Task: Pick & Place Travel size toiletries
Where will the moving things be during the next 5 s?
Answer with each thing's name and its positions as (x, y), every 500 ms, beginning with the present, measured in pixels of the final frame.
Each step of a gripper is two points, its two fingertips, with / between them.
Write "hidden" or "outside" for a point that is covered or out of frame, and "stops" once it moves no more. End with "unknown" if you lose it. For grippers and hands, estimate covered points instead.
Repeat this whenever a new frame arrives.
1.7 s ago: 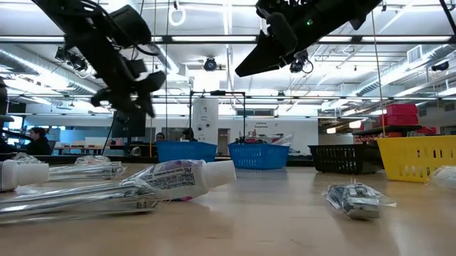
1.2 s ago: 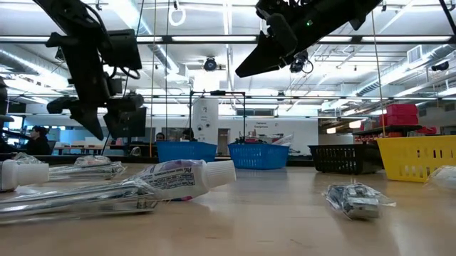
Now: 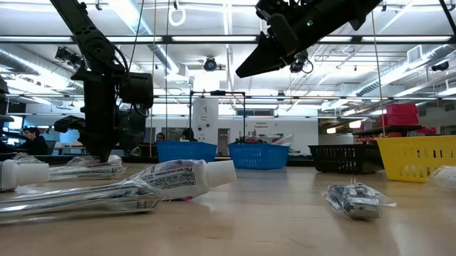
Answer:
wrapped pink toothbrush: (95, 162) (134, 123) (174, 85) (201, 80) (208, 79) (210, 76) (213, 73) (214, 72) (227, 92) (253, 117) (264, 131)
robot's left gripper: (101, 162)/(103, 163) (120, 139)/(121, 140) (180, 84)/(181, 83) (213, 74)/(214, 72) (217, 73)/(218, 72) (219, 68)/(220, 67) (223, 64)/(224, 63) (222, 67)/(224, 65) (209, 86)/(216, 83) stops
robot's right gripper: (237, 73)/(238, 75) (237, 73)/(239, 75) (234, 77)/(239, 81) (220, 64)/(226, 74) (221, 62)/(226, 71) (221, 56)/(225, 63) (222, 57)/(223, 59) (222, 59)/(223, 60) (231, 82)/(231, 82) (259, 88)/(260, 88) (259, 120)/(260, 121)

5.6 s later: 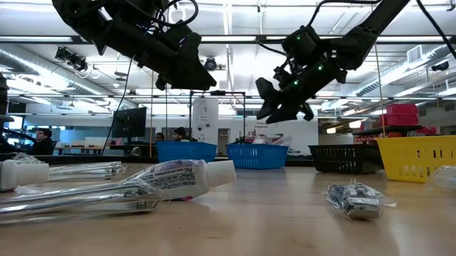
wrapped silver razor handle: (81, 171) (81, 171) (81, 171) (81, 171) (81, 171) (82, 171) (83, 171) (85, 171) (131, 140) (208, 90) (230, 78)
robot's left gripper: (209, 88)/(216, 84) (209, 88)/(216, 84) (212, 92)/(217, 87) (198, 115)/(201, 110) (142, 141)/(141, 132) (96, 157)/(92, 152) (69, 172)/(60, 169) (78, 190)/(71, 192) (149, 146)/(149, 146) (226, 76)/(227, 76) (229, 78)/(230, 78)
robot's right gripper: (257, 118)/(265, 121) (271, 96)/(280, 99) (263, 83)/(267, 86) (258, 77)/(258, 81) (252, 74)/(256, 78) (255, 81)/(260, 85) (255, 79)/(259, 84) (255, 79)/(259, 84) (245, 55)/(245, 62) (237, 64)/(236, 70) (240, 65)/(237, 72)

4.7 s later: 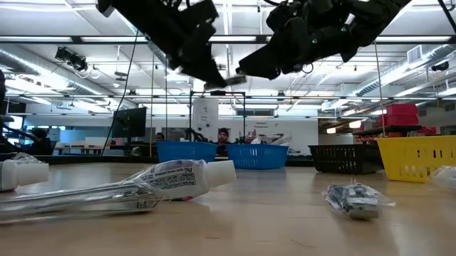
wrapped silver razor handle: (225, 82) (233, 75) (237, 74) (243, 88) (294, 110) hidden hidden hidden hidden hidden hidden
robot's left gripper: (223, 84)/(224, 84) (230, 78)/(231, 78) (233, 75)/(234, 75) (232, 76)/(234, 75) (229, 78)/(234, 77) (229, 77)/(234, 76) (229, 78)/(234, 76) (229, 78)/(234, 76) (228, 78)/(233, 77) (222, 70)/(226, 67) (204, 55)/(205, 50)
robot's right gripper: (239, 65)/(236, 71) (239, 67)/(237, 73) (239, 70)/(238, 73) (240, 72)/(239, 74) (287, 104)/(288, 105) (340, 123)/(343, 123) (341, 144)/(346, 144) (326, 130)/(334, 129) (269, 64)/(270, 70) (265, 31)/(264, 41) (300, 36)/(299, 51)

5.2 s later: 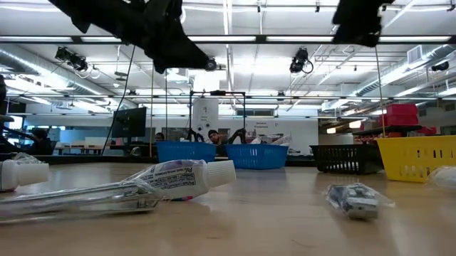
small whitish toiletry item: hidden hidden hidden hidden hidden (439, 109) (434, 134) hidden hidden hidden hidden
robot's left gripper: (206, 65)/(208, 60) (207, 75)/(210, 71) (207, 82)/(210, 78) (207, 82)/(210, 78) (207, 82)/(210, 78) (207, 82)/(210, 79) (207, 83)/(210, 79) (208, 82)/(210, 76) (202, 65)/(201, 55) (181, 59)/(175, 47) (127, 125)/(116, 120)
robot's right gripper: (335, 26)/(334, 42) outside outside outside outside (416, 110)/(425, 108) (417, 130)/(435, 125) (334, 104)/(344, 106) (269, 53)/(267, 63) (253, 33)/(253, 42) (250, 47)/(251, 57)

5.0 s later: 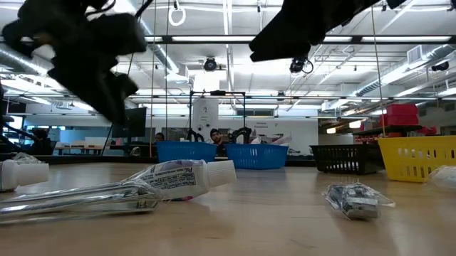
wrapped pale blue toothbrush: (19, 163) (19, 163) (77, 137) (136, 112) (194, 87) (199, 89) (205, 91) (231, 98) (264, 108) (268, 120) (271, 132)
robot's left gripper: (127, 125)/(116, 120) (29, 173)/outside (27, 178)/(12, 180) (177, 101)/(177, 100) (206, 80)/(207, 79) (212, 84)/(213, 83) (214, 81)/(216, 80) (209, 83)/(214, 80) (205, 89)/(212, 87) stops
robot's right gripper: (250, 47)/(251, 57) (242, 77)/(245, 85) (239, 79)/(243, 86) (221, 98)/(227, 103) (220, 82)/(230, 89) (211, 68)/(220, 78) (212, 68)/(213, 69) (226, 85)/(227, 86) (261, 96)/(263, 97) (262, 114)/(267, 116) (267, 101)/(280, 102)

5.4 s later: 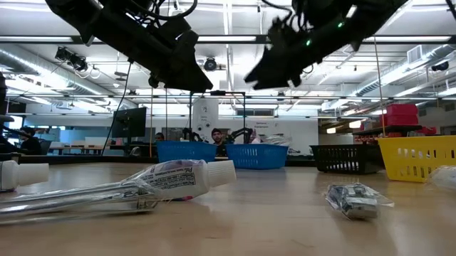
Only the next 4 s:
wrapped grey razor head: (358, 201) (358, 201) (346, 185) (314, 147) (282, 108) hidden hidden hidden hidden
robot's left gripper: (205, 90)/(212, 87) (205, 90)/(212, 87) (206, 90)/(212, 87) (196, 105)/(201, 104) stops
robot's right gripper: (245, 81)/(253, 88) (296, 29)/(270, 54) (372, 187)/(313, 182) (327, 201)/(312, 198) (280, 109)/(280, 109) (328, 128)/(330, 128) (336, 142)/(338, 141) (336, 146)/(345, 144) (317, 113)/(325, 118)

